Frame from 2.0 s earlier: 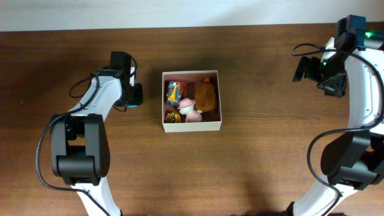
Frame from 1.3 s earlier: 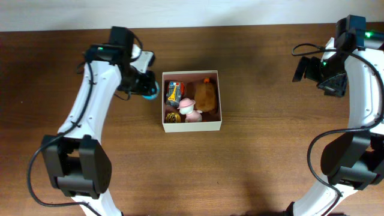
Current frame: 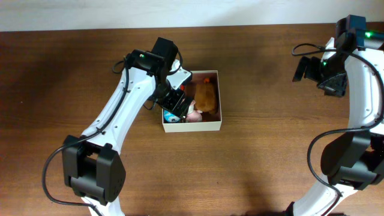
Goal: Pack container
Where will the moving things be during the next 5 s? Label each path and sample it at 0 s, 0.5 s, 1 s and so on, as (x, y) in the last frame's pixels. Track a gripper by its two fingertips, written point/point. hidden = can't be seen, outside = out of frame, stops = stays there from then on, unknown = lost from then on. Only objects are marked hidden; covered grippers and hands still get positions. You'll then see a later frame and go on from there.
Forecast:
blue ball: (172, 114) (175, 115) (182, 116) stops
robot's left gripper: (163, 101)/(187, 113) (165, 100)/(189, 112) (177, 101)/(200, 111) (133, 81)/(161, 89) (72, 49)/(115, 64) (104, 99)/(140, 113) (114, 124)/(147, 137) (114, 133)/(145, 144) stops
robot's right gripper: (294, 80)/(322, 92) (294, 80)/(322, 92) (294, 80)/(322, 92) (294, 80)/(322, 92) (294, 80)/(322, 92) (294, 80)/(322, 92) (294, 80)/(322, 92) (294, 80)/(322, 92) (294, 80)/(322, 92) (294, 80)/(322, 92) (299, 69)/(331, 80)

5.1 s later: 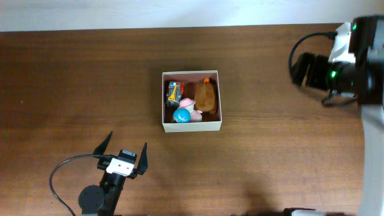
robot's right gripper: (293, 69)/(328, 77) (286, 86)/(325, 86) (276, 116)/(310, 114) (275, 130)/(307, 127) (278, 126)/(311, 122) (273, 127)/(304, 124) (268, 132)/(297, 131) stops

